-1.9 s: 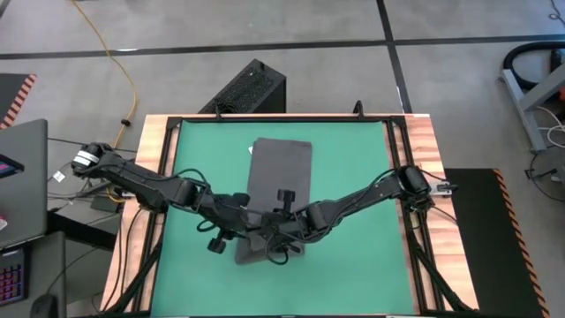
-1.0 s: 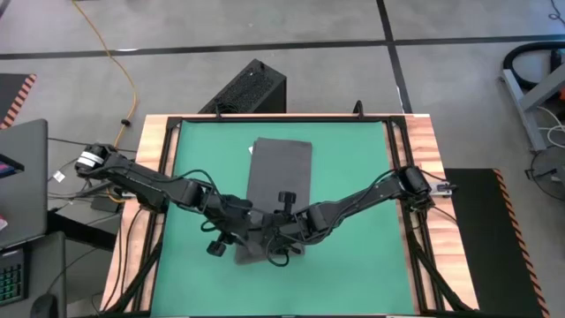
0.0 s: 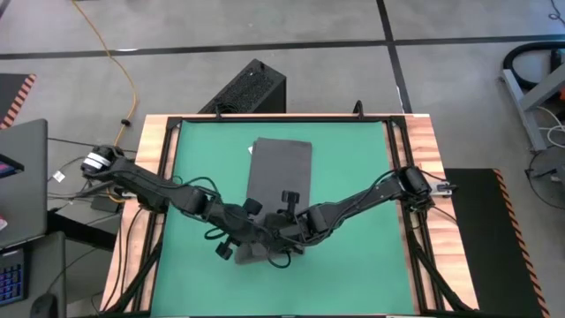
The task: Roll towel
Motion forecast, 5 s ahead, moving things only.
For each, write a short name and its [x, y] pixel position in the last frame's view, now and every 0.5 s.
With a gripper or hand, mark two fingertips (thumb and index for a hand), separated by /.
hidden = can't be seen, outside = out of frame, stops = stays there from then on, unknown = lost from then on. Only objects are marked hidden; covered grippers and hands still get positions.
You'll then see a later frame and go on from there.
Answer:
robot's left gripper: [259, 237]/[257, 241] [246, 243]/[242, 249] [252, 247]/[249, 253] [253, 247]/[249, 252] [236, 243]/[236, 243] [220, 235]/[220, 235] [217, 245]/[213, 251] [226, 256]/[216, 264] [236, 256]/[228, 264] [232, 262]/[227, 268] [229, 265]/[229, 265]
robot's right gripper: [272, 217]/[272, 217] [273, 218]/[274, 217] [273, 218]/[273, 217] [271, 219]/[271, 219] [276, 221]/[276, 221] [279, 228]/[280, 227] stops

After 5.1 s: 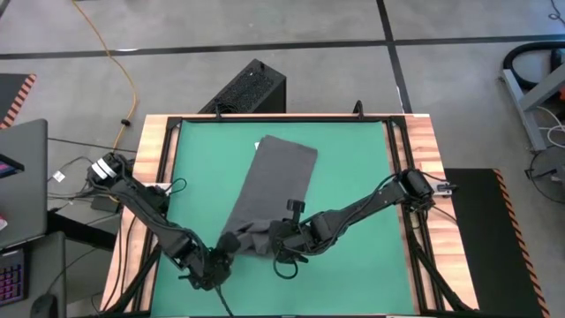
grey towel: [270, 198] [272, 199] [260, 176] [264, 124] [265, 99] [283, 77] [288, 55] [292, 46] [292, 45] [288, 42] [283, 57]
hand on the left: outside outside outside outside outside outside [140, 267]/[110, 247] [126, 265]/[84, 250] [129, 238]/[95, 221] [130, 227]/[98, 209] outside
hand on the right: outside outside outside outside outside outside [469, 274]/[511, 266] [485, 267]/[531, 260] [461, 251]/[504, 241] [450, 241]/[491, 232] outside
robot's left gripper: [231, 265]/[231, 265] [228, 234]/[228, 234] [193, 149]/[193, 149] [158, 87]/[158, 87] [186, 34]/[186, 34] outside outside outside outside outside outside
robot's right gripper: [277, 228]/[277, 227] [278, 219]/[278, 219] [306, 149]/[307, 148] [360, 74]/[361, 74] [349, 18]/[350, 17] outside outside outside outside outside outside

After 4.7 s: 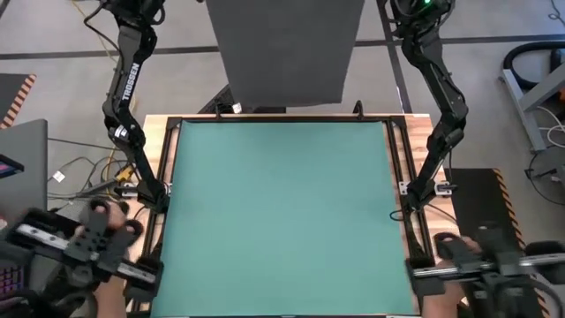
grey towel: [286, 41] [281, 67] [275, 95] [271, 134] [275, 163] [273, 179] [269, 193] [268, 191] [267, 185] [269, 181] [269, 180]
robot's left gripper: outside [210, 12]/[210, 12] [191, 81]/[191, 81] [196, 132]/[196, 132] [213, 187]/[213, 187] [208, 245]/[208, 245] [205, 234]/[205, 234] [205, 193]/[205, 193] [208, 172]/[208, 172] [215, 172]/[215, 172] [218, 183]/[218, 183]
robot's right gripper: outside [357, 5]/[358, 5] [359, 73]/[360, 72] [338, 132]/[339, 132] [327, 179]/[328, 179] [319, 231]/[320, 230] [315, 227]/[315, 227] [304, 185]/[305, 184] [305, 156]/[306, 156] [336, 159]/[336, 158] [329, 181]/[330, 181]

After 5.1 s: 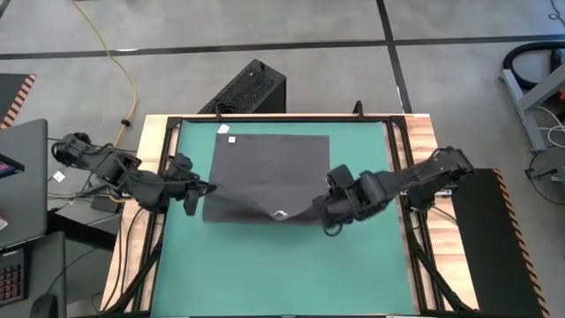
robot's left gripper: [217, 187]/[217, 187] [213, 203]/[213, 203] [200, 179]/[200, 179] [205, 182]/[205, 182] [199, 201]/[199, 201] [199, 182]/[199, 182] [206, 164]/[206, 164] [214, 170]/[214, 170] [212, 172]/[212, 172] [211, 172]/[211, 172] [205, 168]/[205, 168]
robot's right gripper: [332, 187]/[332, 186] [332, 204]/[332, 203] [333, 182]/[334, 182] [334, 191]/[335, 190] [337, 211]/[338, 211] [338, 195]/[339, 195] [338, 183]/[339, 183] [339, 187]/[340, 186] [338, 180]/[339, 180] [331, 174]/[332, 173] [329, 168]/[329, 168]

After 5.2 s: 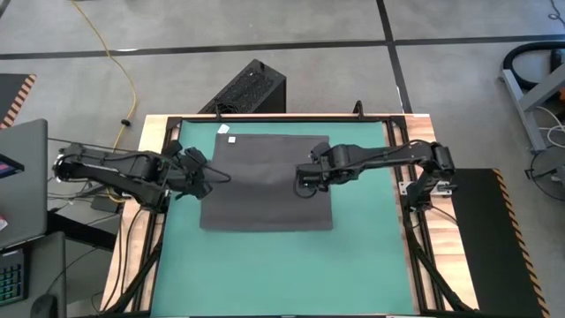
robot's left gripper: [205, 163]/[205, 163] [214, 159]/[214, 159] [214, 153]/[214, 153] [215, 145]/[215, 145] [215, 143]/[215, 143] [220, 142]/[220, 142] [223, 134]/[223, 134] [221, 128]/[221, 128] [223, 129]/[223, 129] [225, 133]/[225, 133] [222, 131]/[225, 134]
robot's right gripper: [328, 165]/[329, 165] [328, 161]/[328, 160] [327, 155]/[328, 154] [325, 148]/[325, 147] [323, 142]/[323, 142] [321, 145]/[321, 145] [323, 142]/[324, 142] [324, 135]/[324, 135] [324, 134]/[325, 133] stops

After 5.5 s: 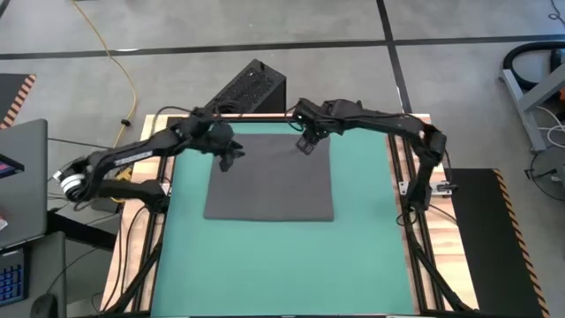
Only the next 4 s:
robot's left gripper: [243, 147]/[245, 153] [213, 191]/[211, 199] [215, 211]/[212, 219] [226, 196]/[225, 205] [246, 188]/[246, 194] [249, 190]/[249, 191] [253, 196]/[253, 196] [251, 202]/[251, 202] [246, 204]/[246, 204]
robot's right gripper: [307, 136]/[313, 130] [307, 214]/[305, 204] [311, 240]/[312, 226] [310, 234]/[310, 217] [299, 226]/[301, 209] [283, 219]/[290, 206] [291, 213]/[291, 213] [308, 215]/[308, 215] [315, 225]/[315, 225]

